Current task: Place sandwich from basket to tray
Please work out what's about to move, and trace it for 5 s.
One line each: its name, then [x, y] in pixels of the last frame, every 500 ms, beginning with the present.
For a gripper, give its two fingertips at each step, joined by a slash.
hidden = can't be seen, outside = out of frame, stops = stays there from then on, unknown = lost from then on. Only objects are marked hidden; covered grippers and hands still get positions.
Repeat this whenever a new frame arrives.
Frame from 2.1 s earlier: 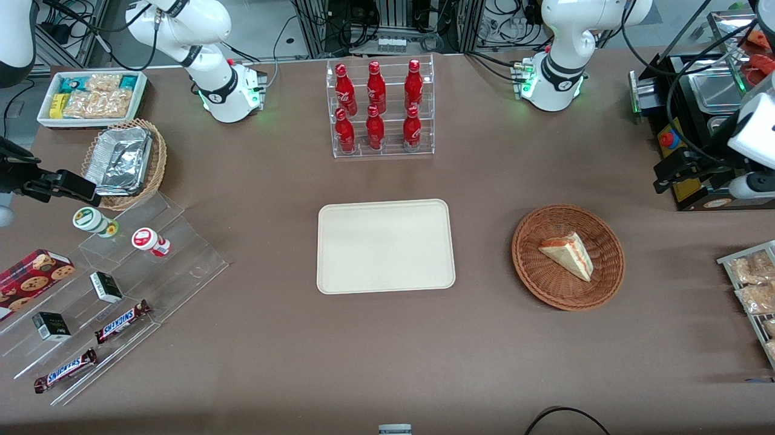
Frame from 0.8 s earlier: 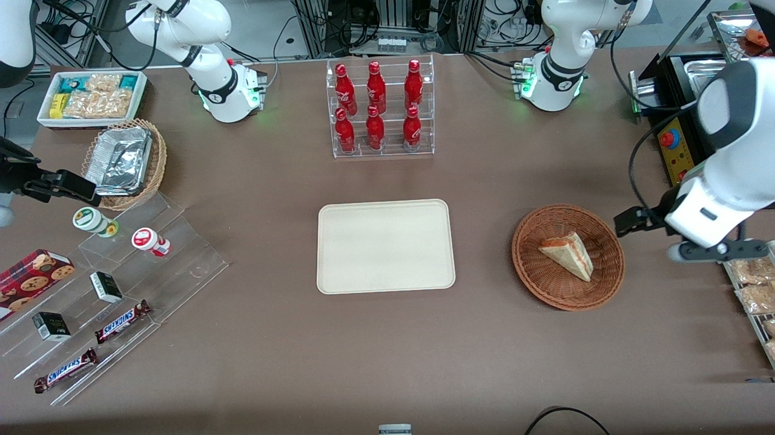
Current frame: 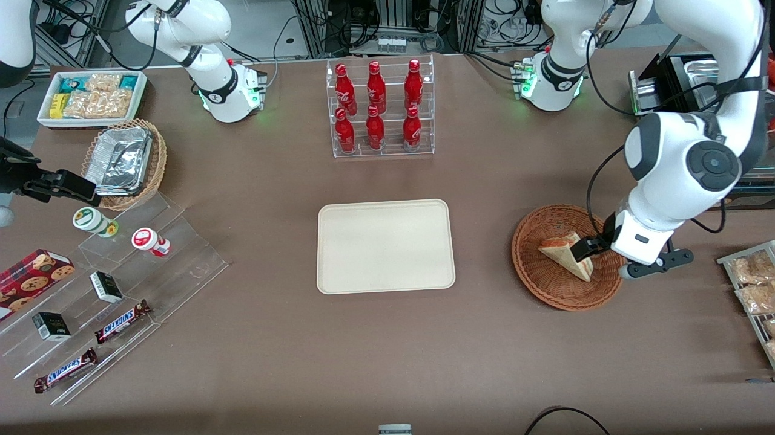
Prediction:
triangular sandwich: [569, 255] [569, 255] [569, 255] [569, 255] [569, 255] [569, 255] [572, 254] [576, 251] [540, 243] [460, 246] [405, 247]
gripper: [578, 258]/[613, 248] [572, 260]/[600, 243] [567, 254]/[591, 235] [564, 250]/[587, 229] [561, 256]/[582, 236] [559, 256]/[579, 237] [565, 252]/[571, 246] [573, 246]/[579, 241] [539, 230]/[544, 227] [449, 224]/[454, 223] [396, 227]/[402, 227]

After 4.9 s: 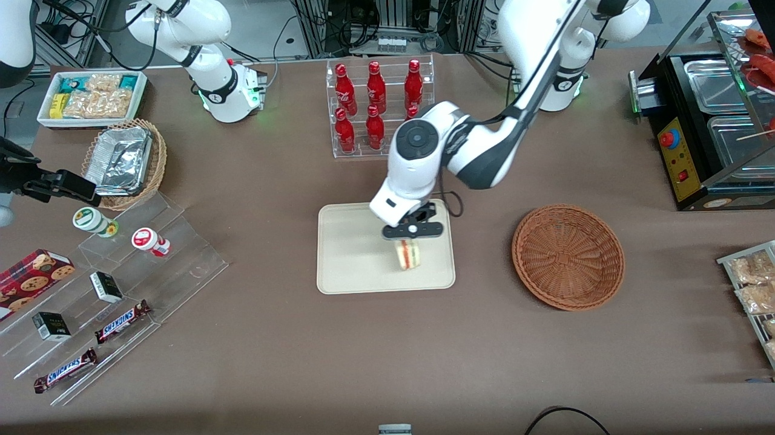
triangular sandwich: [407, 247] [395, 248] [388, 247] stops
gripper: [402, 226]/[408, 226] [392, 230]/[397, 230] [385, 233]/[390, 233] [381, 232]/[390, 232] [370, 232]/[399, 234] [384, 241]/[421, 239] [466, 247]/[508, 238] [548, 219]/[594, 214] [608, 196]/[656, 193] [649, 187]/[699, 185] [666, 188]/[715, 184]

